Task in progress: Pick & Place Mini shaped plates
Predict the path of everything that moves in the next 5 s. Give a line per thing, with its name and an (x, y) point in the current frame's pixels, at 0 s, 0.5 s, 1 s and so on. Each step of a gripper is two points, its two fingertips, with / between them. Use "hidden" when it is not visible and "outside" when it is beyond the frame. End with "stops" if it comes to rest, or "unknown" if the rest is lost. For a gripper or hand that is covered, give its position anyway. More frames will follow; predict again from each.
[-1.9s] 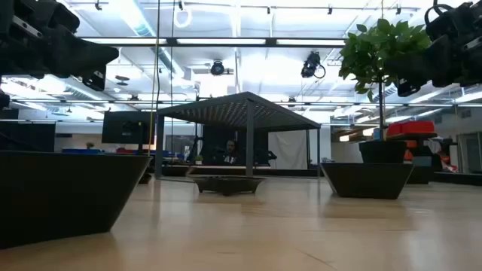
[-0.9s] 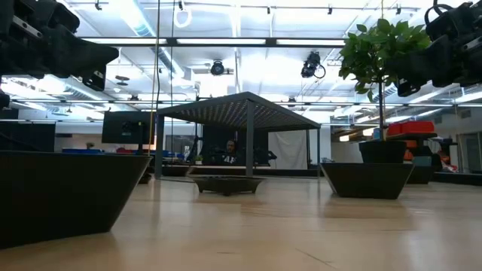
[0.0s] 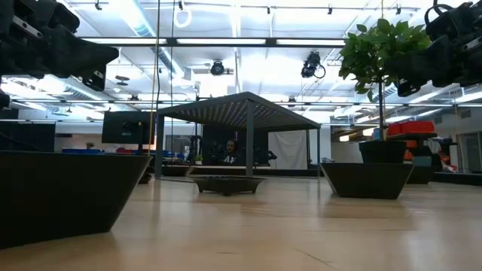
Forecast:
robot's left gripper: (117, 54)/(116, 54) (117, 54)/(116, 54) (117, 54)/(116, 54) (117, 54)/(116, 54) (117, 52)/(116, 52) (116, 38)/(115, 38) outside outside outside outside outside
robot's right gripper: (384, 67)/(384, 67) (384, 67)/(384, 67) (384, 67)/(384, 67) (384, 67)/(384, 67) (384, 64)/(384, 65) (384, 52)/(383, 52) (384, 48)/(383, 49) (386, 35)/(385, 36) (396, 16)/(395, 17) outside/(420, 0) outside

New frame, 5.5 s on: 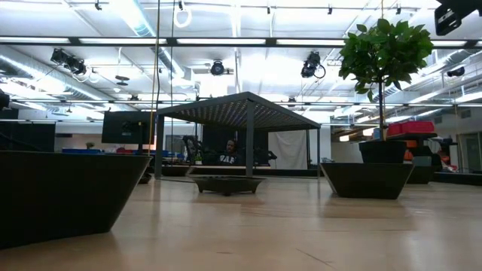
robot's right gripper: outside outside outside outside outside (391, 5)/(390, 6) (381, 29)/(380, 29) (370, 44)/(370, 45) (366, 32)/(366, 32) (376, 33)/(376, 34) (383, 52)/(383, 53)

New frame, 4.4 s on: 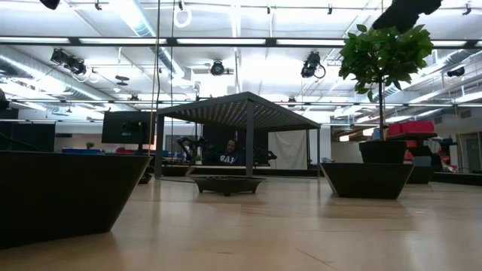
small black oval plate: (407, 173) (407, 173) (407, 173) (407, 173) (407, 173) (407, 173) (407, 173) (407, 173) (407, 173) (407, 173) (402, 155)
robot's left gripper: outside outside (106, 2)/(105, 2) stops
robot's right gripper: (374, 31)/(374, 31) (384, 50)/(384, 51) (377, 71)/(377, 72) (387, 95)/(376, 99) (401, 132)/(385, 133) (399, 161)/(385, 157) (393, 171)/(381, 165) (385, 173)/(374, 166) (394, 186)/(382, 178) (392, 186)/(385, 182) (386, 183)/(386, 183)

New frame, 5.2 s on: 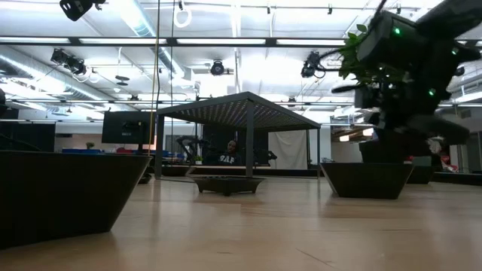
small black oval plate: (399, 147) (354, 132) (333, 72) (303, 66) (283, 90) (279, 107) (277, 110) (275, 112) stops
robot's left gripper: (105, 2)/(105, 2) (105, 2)/(105, 2) (105, 2)/(105, 2) (105, 2)/(105, 2) (105, 2)/(105, 2) (105, 4)/(105, 3) outside outside stops
robot's right gripper: (378, 176)/(378, 176) (362, 131)/(362, 131) (333, 67)/(333, 67) (295, 55)/(295, 55) (275, 89)/(275, 89) (274, 105)/(274, 105) (271, 105)/(271, 105) (272, 105)/(272, 105) (270, 111)/(270, 111) stops

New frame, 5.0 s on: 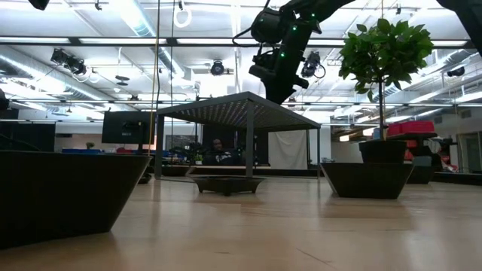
black angular plate: (367, 181) (367, 181) (367, 181) (367, 181) (367, 181) (367, 181) (367, 181) (366, 180) (366, 180) (365, 181) (354, 139)
robot's right gripper: (268, 111)/(272, 111) (263, 107)/(270, 108) (271, 73)/(277, 76) (278, 58)/(282, 64) (322, 74)/(320, 79) (334, 108)/(329, 115) (349, 152)/(342, 157) (352, 176)/(346, 177) (351, 176)/(348, 177) (354, 177)/(353, 177) (347, 132)/(347, 132)

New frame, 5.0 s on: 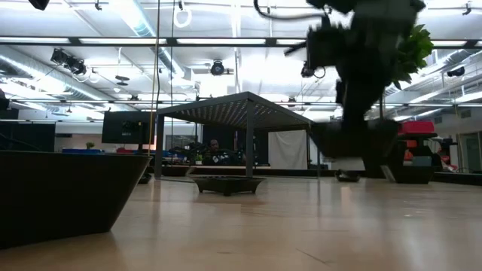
black angular plate: (354, 139) (282, 11) hidden (220, 0) (217, 37) (214, 73) (213, 83) (213, 85) (214, 88) stops
robot's right gripper: (347, 132)/(347, 132) (288, 27)/(288, 27) outside (224, 10)/(224, 10) (218, 64)/(218, 64) (226, 88)/(226, 88) (226, 90)/(226, 90) stops

